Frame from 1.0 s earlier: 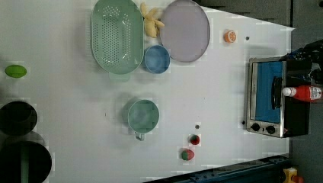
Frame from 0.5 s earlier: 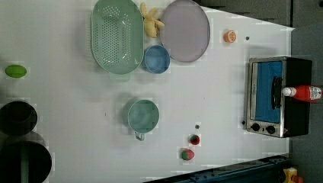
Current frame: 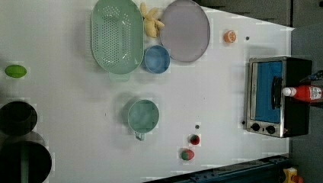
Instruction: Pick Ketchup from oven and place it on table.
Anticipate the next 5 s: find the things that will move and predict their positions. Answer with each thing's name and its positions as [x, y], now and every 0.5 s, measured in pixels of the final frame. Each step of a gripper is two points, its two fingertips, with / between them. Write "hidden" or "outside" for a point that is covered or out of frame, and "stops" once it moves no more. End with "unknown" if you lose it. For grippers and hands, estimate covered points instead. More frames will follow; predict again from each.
red ketchup bottle: [306, 93] [306, 93] [306, 93] [306, 93] [306, 93] [311, 78] [318, 61] [267, 69] [230, 88] [215, 93] [209, 98]
black robot gripper: [300, 81]/[309, 100] outside outside [316, 86]/[316, 106] [310, 85]/[310, 103] outside outside [251, 60]/[263, 76] [226, 79]/[237, 94] [212, 84]/[223, 97] [226, 71]/[236, 87]

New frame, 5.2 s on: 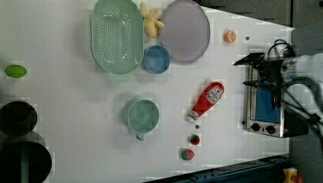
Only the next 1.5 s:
black robot gripper: [233, 65]/[243, 83] [279, 48]/[289, 71] [297, 44]/[306, 70] [299, 44]/[308, 69]

